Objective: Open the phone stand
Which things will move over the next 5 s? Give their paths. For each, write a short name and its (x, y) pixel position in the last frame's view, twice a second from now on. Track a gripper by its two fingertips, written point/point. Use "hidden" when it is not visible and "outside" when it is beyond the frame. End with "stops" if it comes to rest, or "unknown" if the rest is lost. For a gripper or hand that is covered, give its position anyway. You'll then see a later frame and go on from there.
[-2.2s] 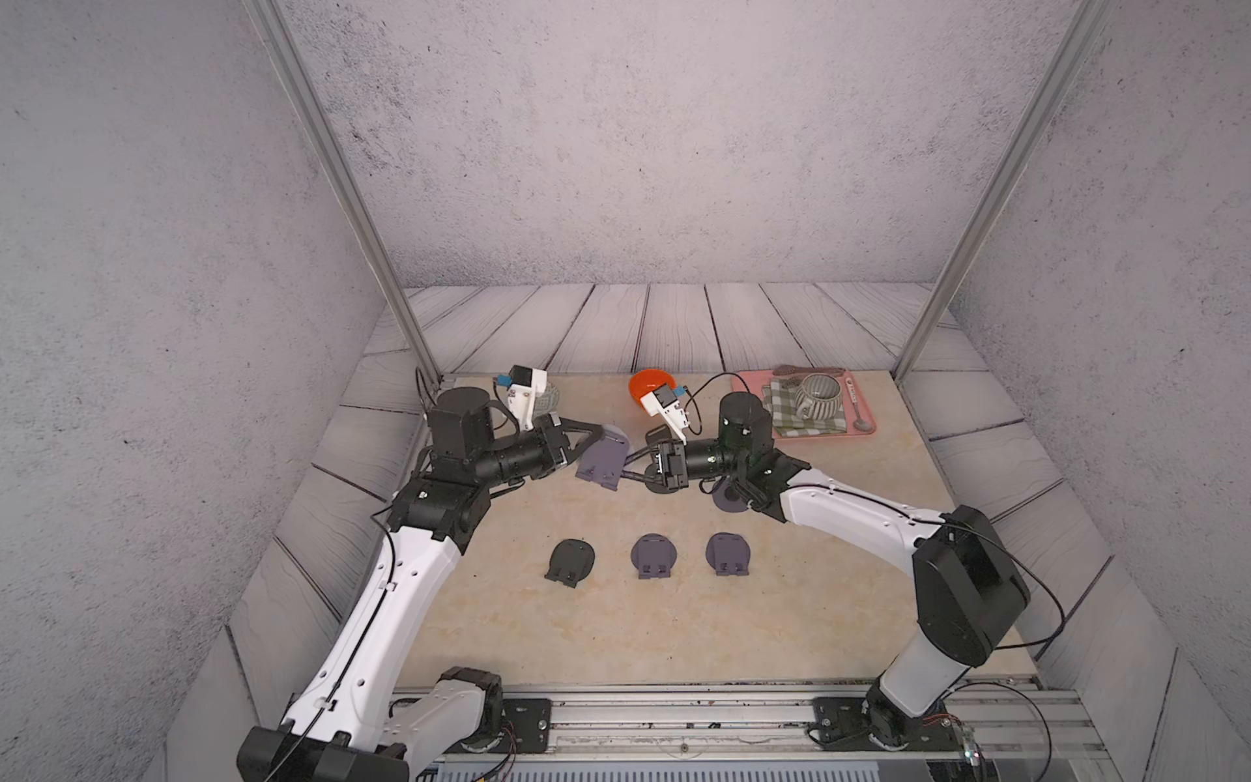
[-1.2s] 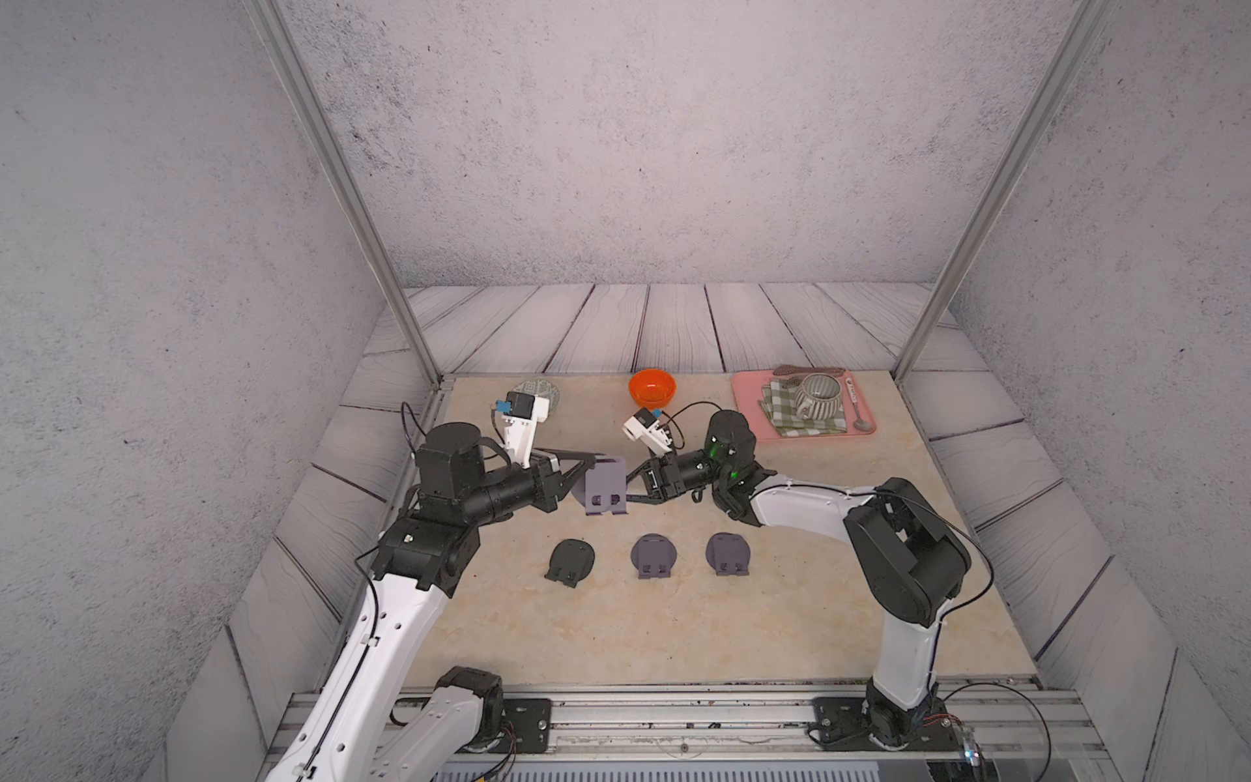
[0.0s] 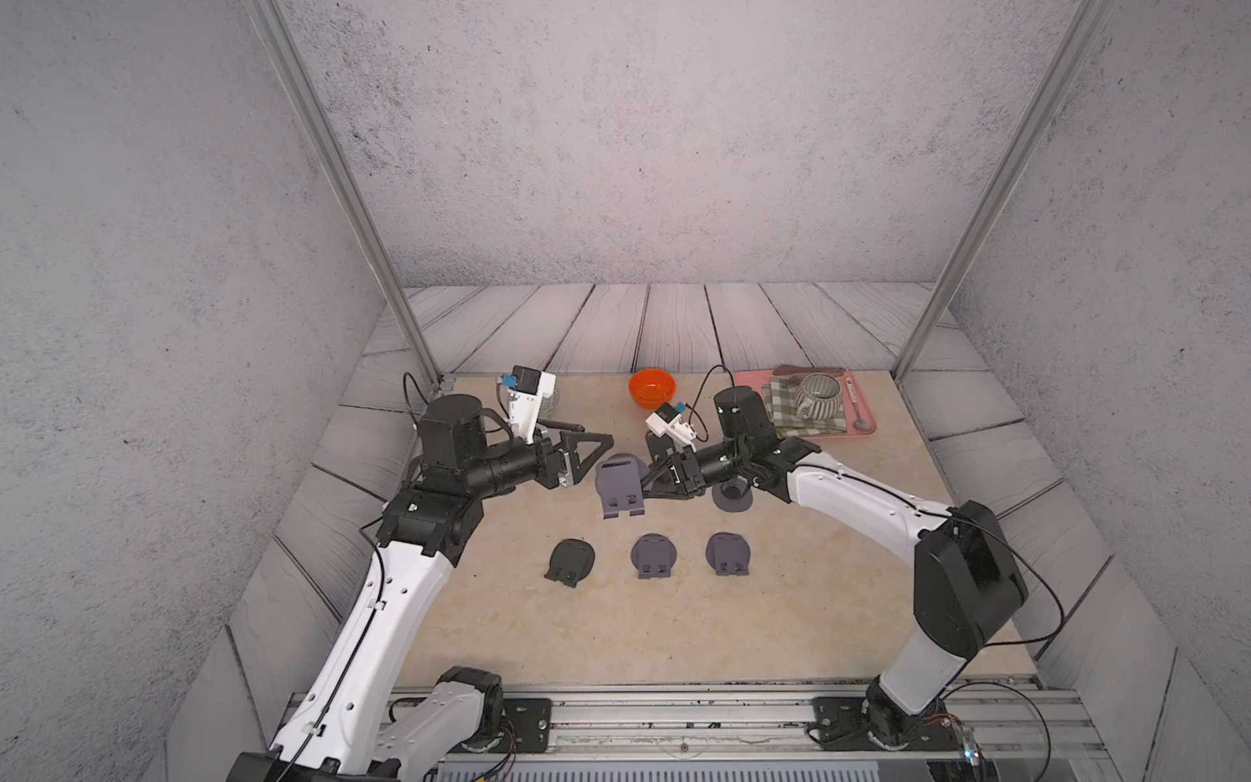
purple phone stand: (622, 485) (622, 483) (620, 481) (622, 475) (621, 458) (618, 458) (616, 459) (614, 460) stops
robot's left gripper: (584, 430)/(610, 439) (606, 449)/(623, 457) (628, 462)/(634, 465) (634, 454)/(635, 454) (641, 436)/(641, 436) (632, 423)/(633, 423) (623, 418)/(624, 418) (626, 429)/(626, 430) (624, 441)/(625, 441) (622, 434)/(622, 435) (611, 429)/(611, 429)
robot's right gripper: (634, 494)/(634, 494) (633, 491)/(633, 491) (631, 488)/(631, 488) (629, 485)/(629, 485) (629, 474)/(629, 474) (623, 470)/(623, 470) (618, 478)/(618, 478) (619, 482)/(619, 482) (621, 488)/(621, 488) (645, 476)/(649, 480) (675, 466)/(680, 468)

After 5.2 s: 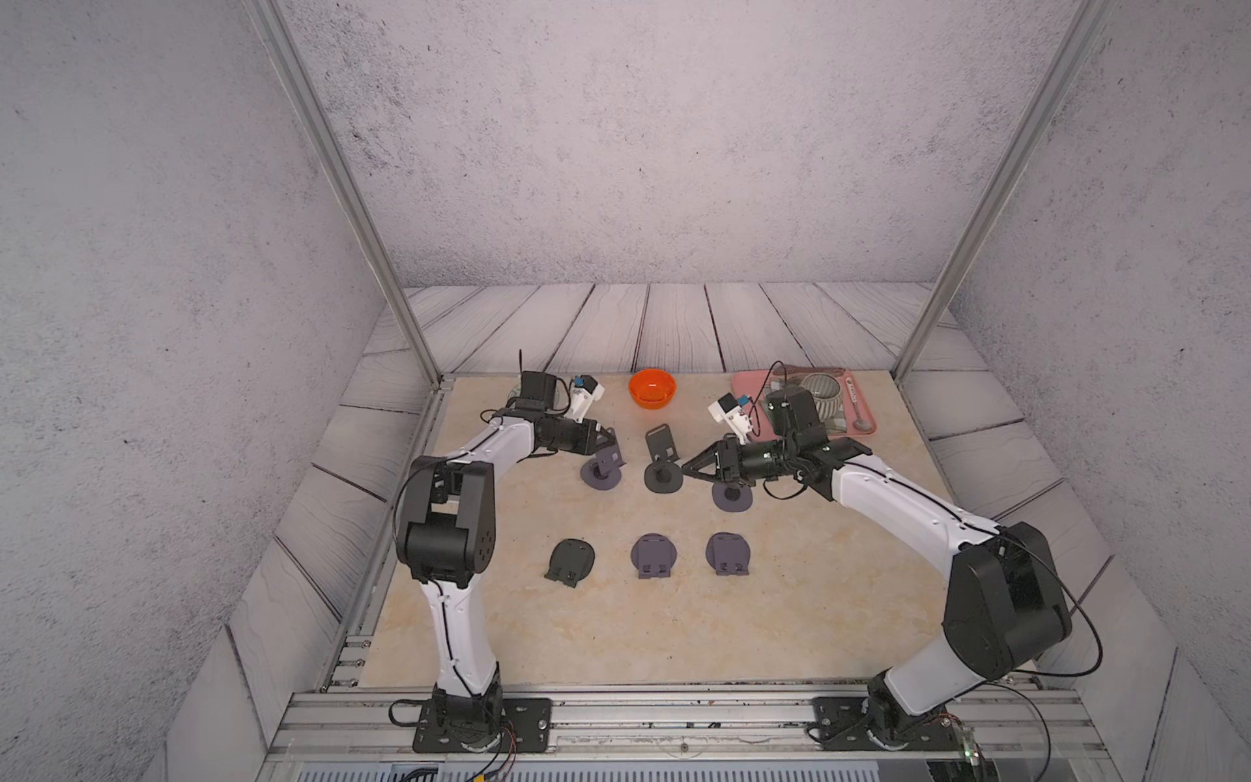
robot's left gripper: (613, 440)/(614, 440) (599, 432)/(607, 433) (588, 421)/(605, 422) (575, 381)/(597, 384) (646, 463)/(666, 469) (693, 494)/(712, 500) (706, 519)/(724, 521) (709, 531)/(727, 531) (715, 536)/(732, 534) (722, 537)/(733, 535) (731, 539)/(734, 538)
robot's right gripper: (683, 469)/(689, 472) (688, 471)/(694, 474) (695, 465)/(701, 467) (706, 454)/(713, 455) (721, 450)/(732, 451) (740, 449)/(752, 452) (750, 474)/(762, 476) (748, 482)/(760, 485) stops

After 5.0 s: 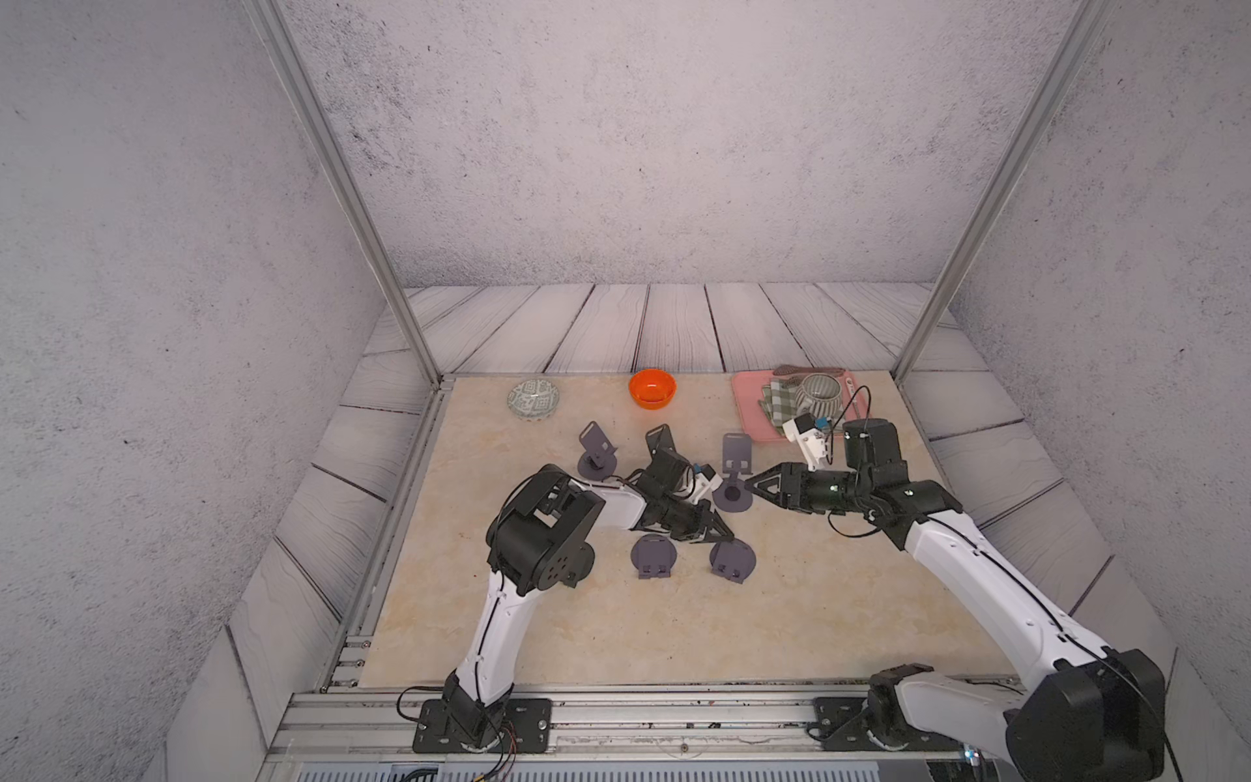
purple phone stand: (733, 559) (735, 561) (719, 506) (715, 485) (714, 486) (713, 486) (711, 487) (707, 488) (704, 490) (699, 491) (695, 478)
robot's left gripper: (731, 539)/(734, 538) (736, 538)/(736, 538) (716, 485)/(716, 484) (709, 454)/(709, 454) (706, 456)/(706, 456) (706, 456)/(706, 456) (708, 455)/(708, 455) (702, 458)/(702, 458) (703, 470)/(708, 468) (705, 470)/(705, 470) (701, 451)/(701, 451)
robot's right gripper: (747, 484)/(758, 487) (749, 483)/(760, 487) (754, 488)/(765, 492) (753, 488)/(761, 491) (743, 490)/(750, 494) (736, 493)/(743, 498) (719, 493)/(724, 497) (720, 497)/(720, 497) (719, 496)/(719, 496) (715, 497)/(715, 497) (710, 490)/(710, 490)

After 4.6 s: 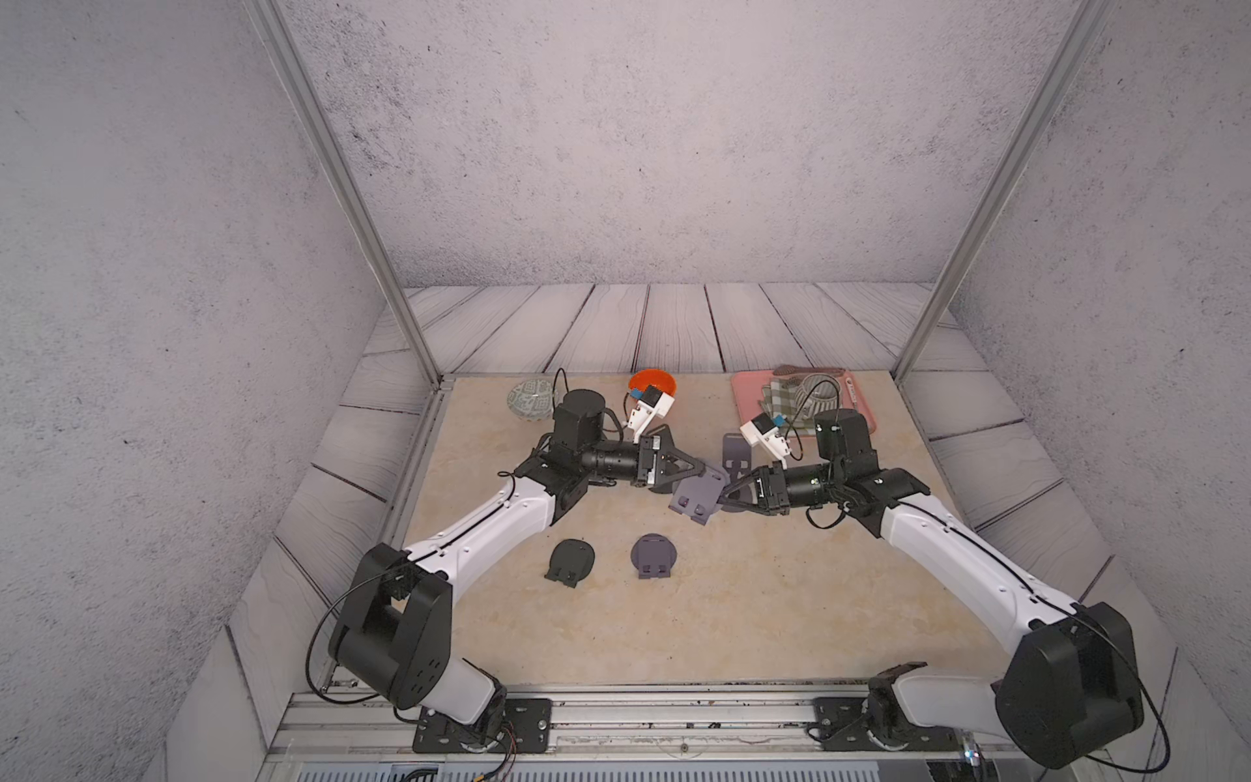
purple phone stand: (698, 491) (694, 475) (688, 471) (676, 471) (690, 512) (690, 479) (687, 489) stops
robot's left gripper: (705, 469)/(705, 469) (700, 447)/(700, 447) (689, 438)/(689, 438) (667, 436)/(668, 436) (610, 328)/(610, 328) (671, 420)/(681, 426) (686, 461)/(694, 468) (676, 446)/(686, 453) (680, 465)/(686, 470) (685, 475)/(691, 480) (689, 476)/(691, 478)
robot's right gripper: (715, 498)/(715, 498) (709, 487)/(709, 487) (703, 484)/(703, 484) (693, 484)/(693, 484) (707, 520)/(707, 520) (712, 485)/(712, 485) (706, 495)/(706, 495) stops

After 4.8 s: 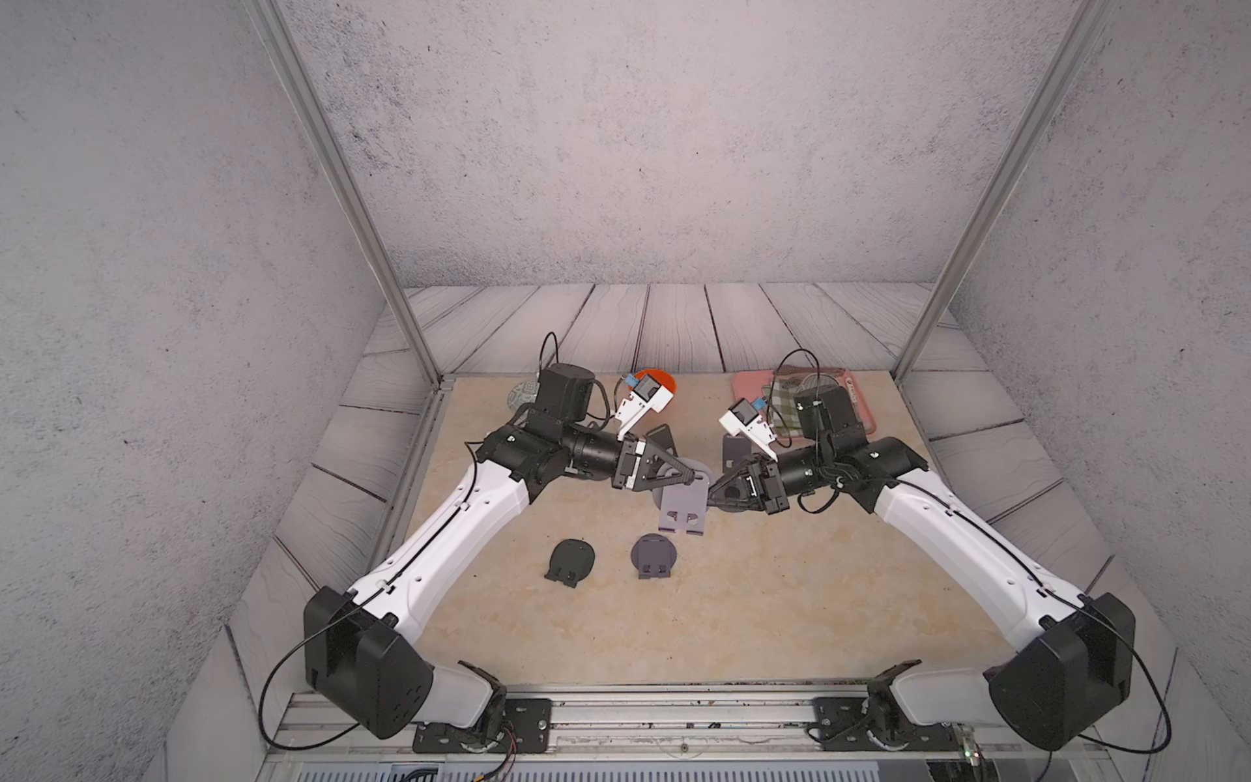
purple phone stand: (684, 493) (680, 489) (672, 481) (663, 494) (662, 495) (665, 475) (664, 457) (667, 456) (669, 456) (670, 463) (670, 470)
robot's left gripper: (690, 474)/(692, 476) (686, 465)/(689, 468) (680, 442)/(685, 444) (667, 449)/(671, 452) (651, 466)/(655, 468) (660, 443)/(664, 443) (651, 418)/(654, 418) (653, 422)/(655, 421) (656, 422)/(658, 420) (657, 425)/(659, 424) (671, 452)/(678, 453)
robot's right gripper: (702, 500)/(702, 500) (698, 496)/(698, 496) (685, 498)/(685, 498) (679, 504)/(679, 504) (682, 505)/(682, 505) (687, 496)/(687, 496) (686, 494)/(685, 495) (697, 464)/(695, 464) (684, 462)/(683, 463) (675, 466)/(675, 466) (682, 473)/(682, 473)

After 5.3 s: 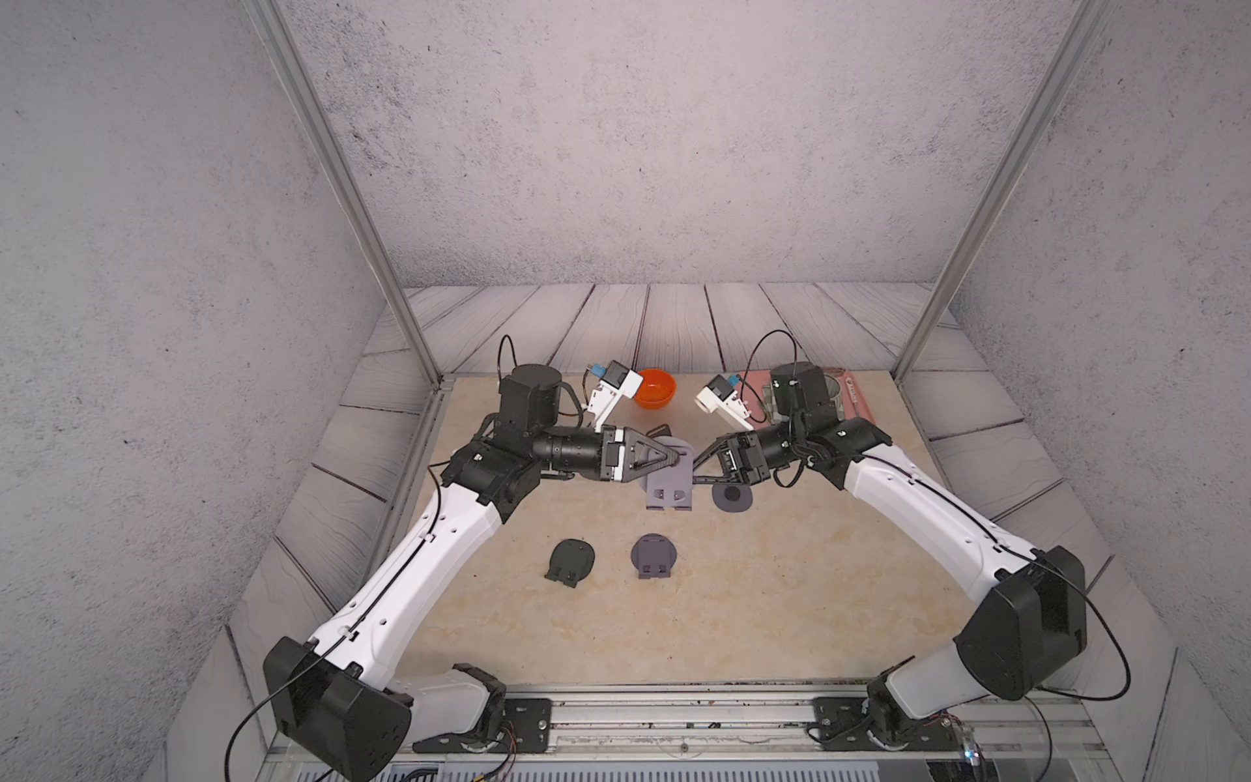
robot's left gripper: (669, 454)/(676, 456) (670, 441)/(678, 444) (661, 429)/(669, 437) (662, 453)/(671, 459) (660, 447)/(672, 456) (661, 448)/(673, 458) (667, 462)/(677, 470) (672, 469)/(672, 469) (673, 453)/(673, 453) (665, 446)/(665, 446) (656, 436)/(656, 436)

